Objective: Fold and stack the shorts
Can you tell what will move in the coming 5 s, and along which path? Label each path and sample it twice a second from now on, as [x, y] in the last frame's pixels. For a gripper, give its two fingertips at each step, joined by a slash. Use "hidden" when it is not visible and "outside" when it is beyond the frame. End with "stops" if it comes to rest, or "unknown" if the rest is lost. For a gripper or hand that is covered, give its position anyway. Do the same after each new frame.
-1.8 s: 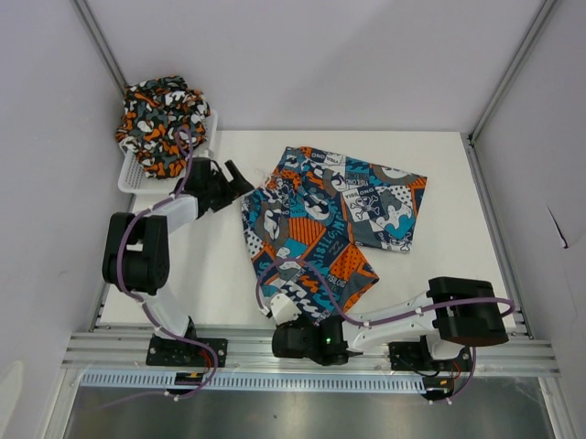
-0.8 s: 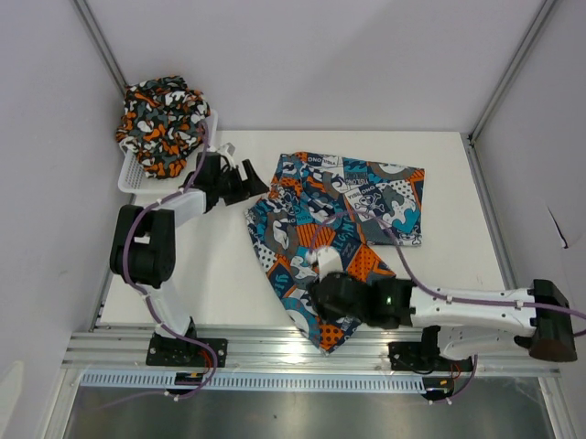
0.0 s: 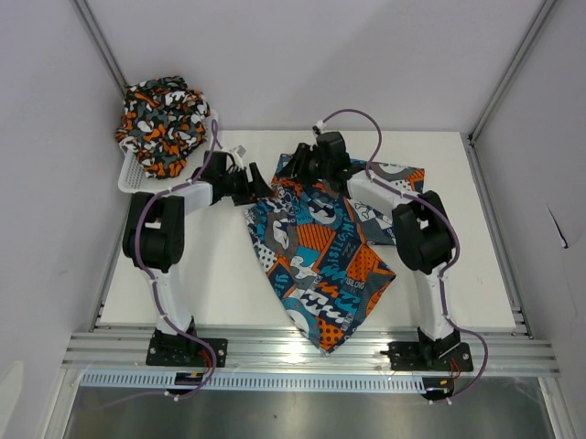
blue and orange patchwork shorts: [330, 236] [335, 247] [339, 256] [337, 258] [337, 261] [337, 263] stops
robot's left gripper: [259, 201]/[274, 195] [266, 218]/[271, 216] [266, 238]/[266, 238] [263, 247]/[263, 247] [263, 252]/[263, 252] [263, 253]/[263, 253] [263, 254]/[263, 254] [257, 257]/[257, 257] [258, 269]/[258, 269] stops
robot's right gripper: [279, 175]/[287, 178] [284, 174]/[290, 178] [281, 172]/[291, 176] [253, 191]/[272, 189] [259, 213]/[281, 208] [257, 223]/[279, 216] [257, 225]/[276, 218] [264, 222]/[270, 220] [257, 223]/[275, 218] [254, 220]/[270, 215] [251, 225]/[267, 220]

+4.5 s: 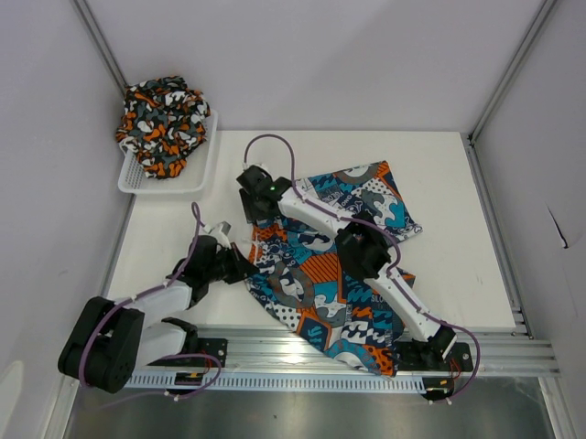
robot's left gripper: [258, 269]/[258, 269] [257, 268]/[257, 268] [248, 274]/[262, 270] [243, 265]/[260, 259] [242, 257]/[261, 251] [252, 252]/[259, 250] [253, 259]/[268, 256] [257, 250]/[262, 249] [264, 268]/[270, 268] [242, 272]/[247, 270] [232, 256]/[254, 250]
robot's right gripper: [253, 220]/[270, 215] [252, 225]/[267, 220] [261, 219]/[270, 216] [262, 217]/[270, 214] [267, 211]/[275, 208] [267, 210]/[275, 207] [267, 209]/[275, 207] [267, 209]/[275, 207] [272, 207]/[278, 205] stops

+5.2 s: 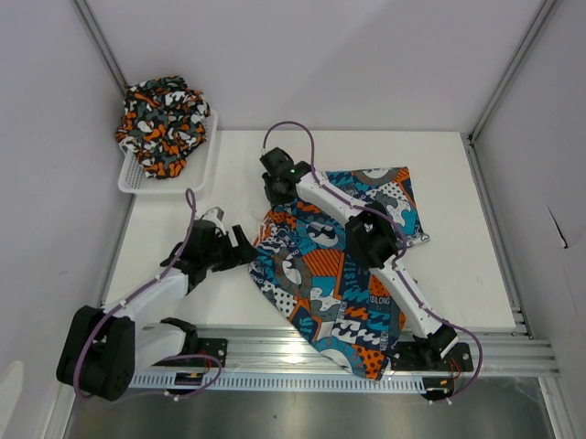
blue and orange patchwork shorts: [338, 263] [338, 263] [338, 263] [333, 262] [332, 261] [332, 261] [332, 261] [332, 261] [331, 261] [326, 259] [320, 259]
robot's left gripper: [234, 259]/[256, 253] [242, 259]/[261, 248] [251, 255]/[255, 252] [242, 249]/[242, 249] [244, 258]/[244, 258] [247, 257]/[249, 256] [247, 257]/[249, 256] [247, 257]/[249, 257] [246, 260]/[247, 259] [232, 249]/[233, 248] [230, 250]/[230, 250]
robot's right gripper: [275, 205]/[281, 203] [275, 204]/[281, 203] [275, 203]/[281, 202] [274, 203]/[280, 202] [260, 198]/[276, 198] [261, 188]/[277, 189] [275, 174]/[276, 174] [266, 198]/[266, 198] [259, 197]/[260, 197] [273, 167]/[286, 168] [340, 177]/[354, 181]

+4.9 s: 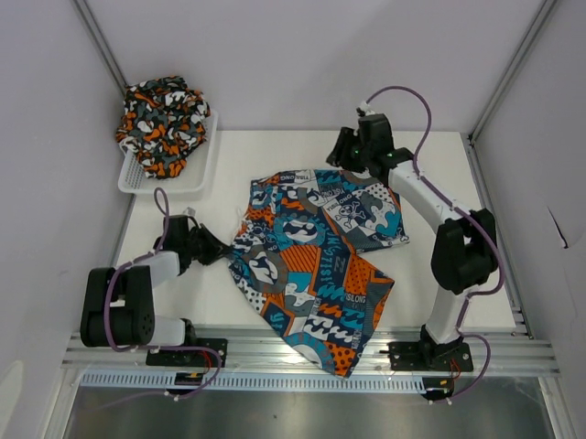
blue and orange patchwork shorts: [320, 259] [320, 259] [320, 259] [320, 257] [318, 246] [317, 240] stops
robot's left gripper: [230, 250]/[231, 249] [230, 251]/[230, 251] [229, 250]/[230, 250] [230, 247]/[230, 246] [231, 237]/[231, 236] [232, 219]/[232, 218] [227, 221]/[232, 216] [226, 217]/[231, 212] stops
robot's right gripper: [327, 161]/[339, 164] [348, 191]/[367, 194] [358, 199]/[374, 200] [364, 193]/[367, 193] [366, 184]/[366, 184] [369, 162]/[385, 168] [361, 147]/[390, 154] [334, 158]/[355, 166] [326, 153]/[337, 162] [293, 192]/[304, 193] [288, 202]/[301, 195]

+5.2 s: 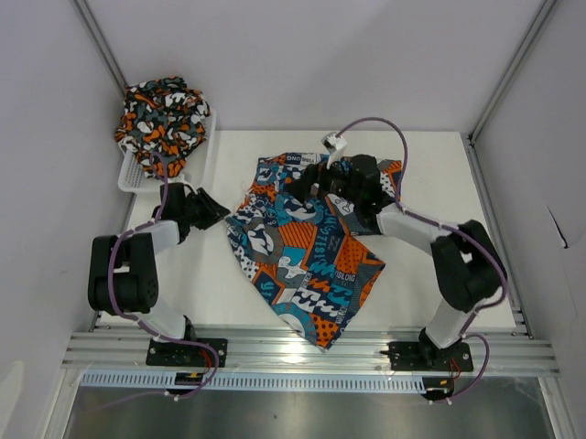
robot's left gripper: [223, 216]/[228, 211] [222, 219]/[228, 214] [218, 231]/[229, 221] [225, 233]/[233, 226] [227, 226]/[228, 225] [218, 225]/[224, 220] [217, 228]/[231, 215] [227, 228]/[238, 218] [230, 221]/[231, 221] [227, 219]/[228, 219] [224, 218]/[225, 217]
robot's right gripper: [284, 188]/[302, 176] [284, 256]/[309, 239] [313, 316]/[332, 299] [319, 350]/[331, 333] [320, 350]/[322, 347] [323, 355]/[323, 355] [323, 355]/[323, 355] [323, 355]/[323, 355] [323, 356]/[323, 356] [321, 356]/[321, 356] [319, 350]/[319, 350]

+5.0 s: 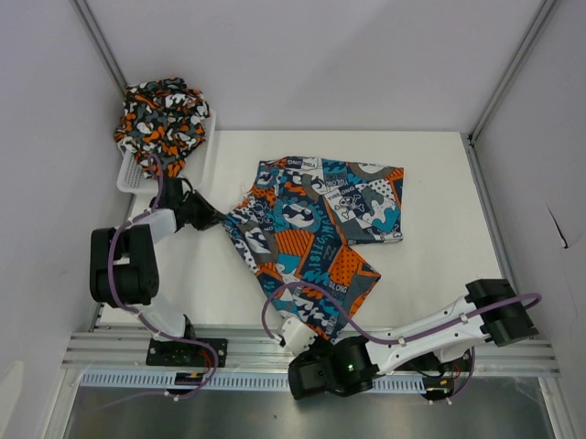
blue and orange patchwork shorts: [316, 238] [313, 222] [312, 212] [310, 203] [309, 192] [308, 181] [309, 181] [307, 187] stops
robot's left gripper: [224, 218]/[225, 218] [220, 214]/[221, 213] [212, 193]/[212, 192] [217, 190]/[218, 189] [216, 173]/[216, 172] [214, 155]/[214, 154] [226, 145]/[226, 144] [233, 163]/[234, 148] [228, 153]/[232, 125] [231, 166]/[247, 142] [235, 190]/[258, 174]
robot's right gripper: [317, 354]/[317, 354] [337, 285]/[337, 285] [368, 223]/[368, 223] [372, 174]/[372, 174] [373, 144]/[373, 144] [380, 133]/[380, 133] [382, 141]/[382, 141] [375, 155]/[375, 155] [373, 149]/[387, 155] [369, 181]/[383, 187] [364, 203]/[375, 209]

